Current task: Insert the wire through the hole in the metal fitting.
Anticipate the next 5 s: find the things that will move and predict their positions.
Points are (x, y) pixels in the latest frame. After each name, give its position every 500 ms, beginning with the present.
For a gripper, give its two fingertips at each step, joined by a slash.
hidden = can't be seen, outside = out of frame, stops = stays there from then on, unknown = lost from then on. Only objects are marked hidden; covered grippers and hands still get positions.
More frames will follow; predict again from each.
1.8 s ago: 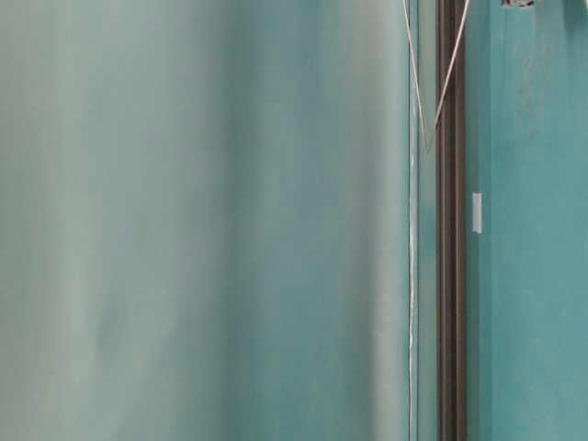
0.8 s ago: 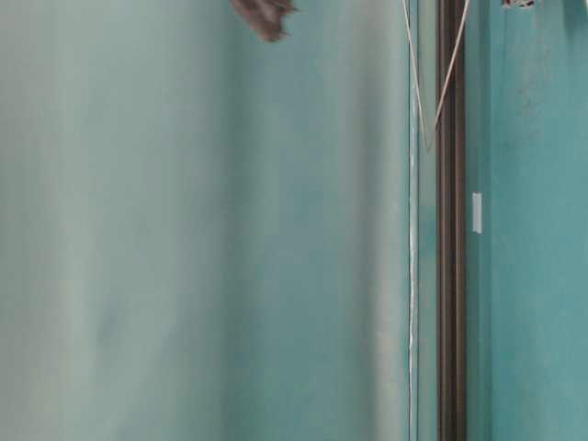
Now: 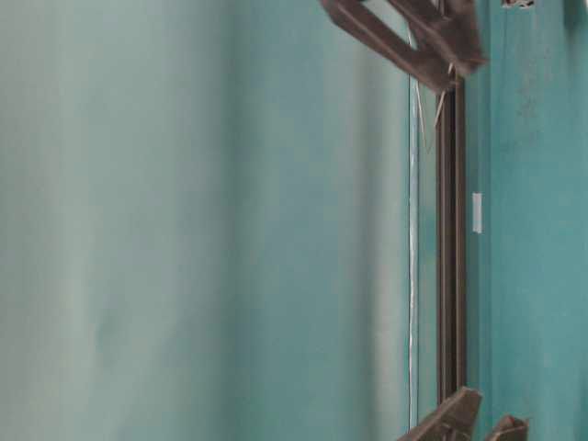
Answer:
white wire: (586, 6) (586, 6) hidden hidden hidden hidden hidden (436, 106) (389, 88) (418, 63) (534, 47)
right gripper: (447, 87)/(478, 67) (525, 94)/(563, 75) (561, 107)/(581, 89) outside outside outside outside (439, 80)/(446, 74) (394, 62)/(402, 54) (421, 29)/(432, 22) (532, 8)/(543, 5)
left gripper: (473, 391)/(519, 420) (486, 390)/(533, 418) (487, 391)/(534, 418) (487, 391)/(535, 418) (487, 391)/(535, 418) (487, 391)/(535, 418) (455, 394)/(496, 421) (394, 400)/(424, 427) (358, 423)/(371, 431) (402, 433)/(412, 435) (487, 424)/(497, 429)

